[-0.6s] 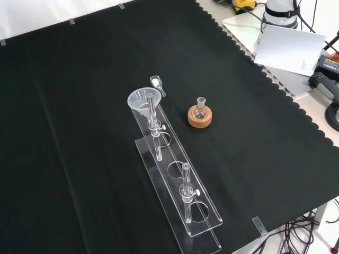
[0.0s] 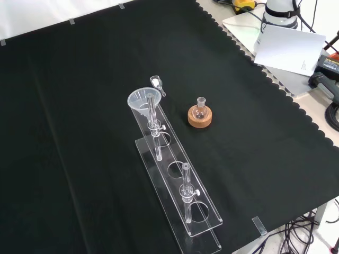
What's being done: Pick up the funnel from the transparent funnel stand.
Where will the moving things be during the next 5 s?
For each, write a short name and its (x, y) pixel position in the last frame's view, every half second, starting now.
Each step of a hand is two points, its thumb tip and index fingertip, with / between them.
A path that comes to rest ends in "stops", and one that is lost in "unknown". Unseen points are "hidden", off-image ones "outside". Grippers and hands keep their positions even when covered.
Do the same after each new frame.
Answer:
white five-fingered robot hand: outside outside (193, 4)/(139, 0) (191, 15)/(134, 14) (189, 29)/(128, 31) (187, 43)/(122, 48) (176, 56)/(109, 62) (173, 67)/(106, 72) (175, 76)/(108, 78) (178, 86)/(112, 91) (180, 93)/(117, 100)

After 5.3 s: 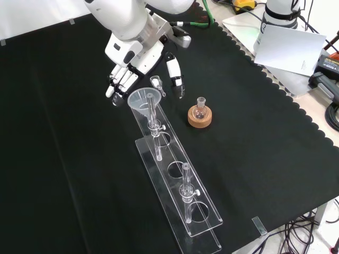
translucent plastic funnel: (144, 102) (144, 102) (144, 102) (144, 102) (144, 102) (144, 102) (146, 101) (147, 92) (147, 83) (147, 71) (148, 63)
white five-fingered robot hand: (180, 97)/(117, 104) (176, 99)/(114, 108) (175, 101)/(113, 111) (174, 102)/(116, 114) (170, 102)/(119, 112) (168, 102)/(122, 112) (170, 102)/(124, 110) (172, 95)/(127, 102) (173, 85)/(126, 91) (174, 72)/(126, 78) (175, 65)/(127, 70)

